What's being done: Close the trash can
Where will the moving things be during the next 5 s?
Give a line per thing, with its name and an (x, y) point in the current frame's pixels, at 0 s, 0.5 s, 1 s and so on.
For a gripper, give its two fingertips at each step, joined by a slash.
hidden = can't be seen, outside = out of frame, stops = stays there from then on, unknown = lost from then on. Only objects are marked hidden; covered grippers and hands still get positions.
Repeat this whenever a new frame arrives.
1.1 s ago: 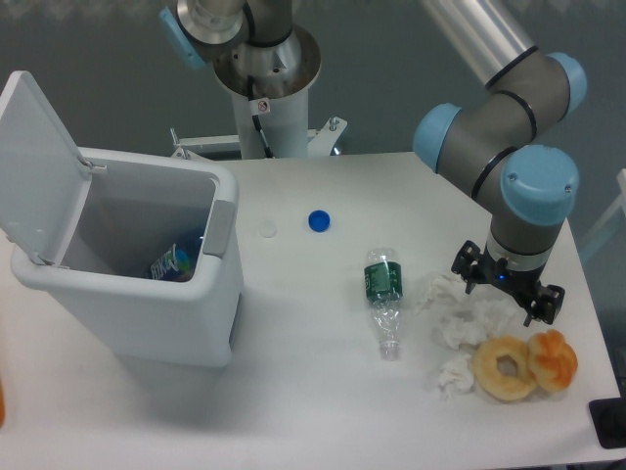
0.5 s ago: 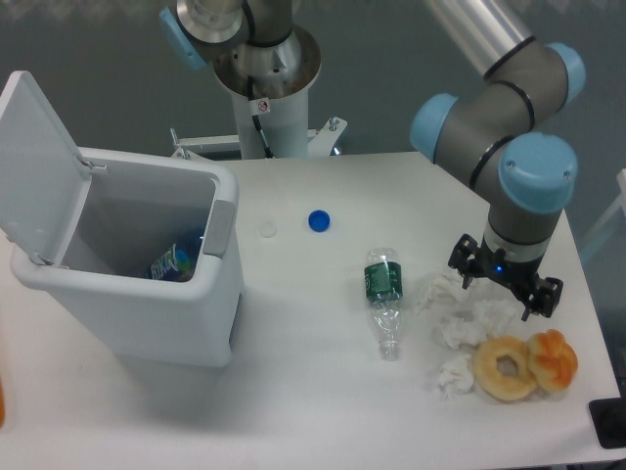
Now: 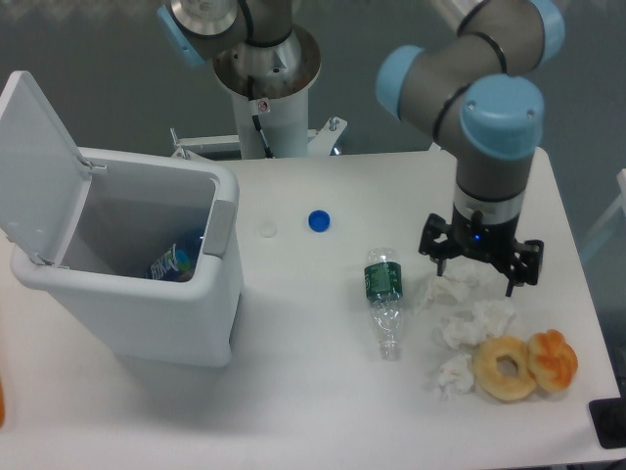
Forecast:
white trash can lid: (34, 169) (34, 169) (34, 169) (34, 169) (34, 169) (34, 169) (34, 169) (36, 169) (43, 171) (59, 178) (85, 192)
gripper: (507, 291)/(444, 272) (464, 266)/(393, 259) (354, 231)/(278, 233) (251, 160)/(168, 155) (132, 118)/(37, 102) (87, 102)/outside (74, 109)/outside (92, 127)/(2, 108) (109, 126)/(21, 110) (145, 148)/(61, 137) (192, 156)/(109, 148)

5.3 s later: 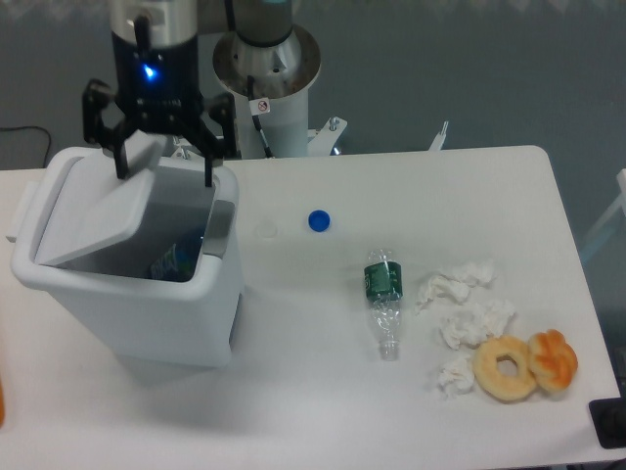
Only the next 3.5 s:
white trash can lid: (100, 200) (116, 211) (123, 217) stops
gripper: (205, 181)/(126, 173) (232, 208)/(155, 204) (256, 216)/(184, 213) (257, 223)/(186, 220) (258, 226)/(187, 223) (268, 219)/(195, 217) (398, 242)/(328, 237) (485, 268)/(423, 248)

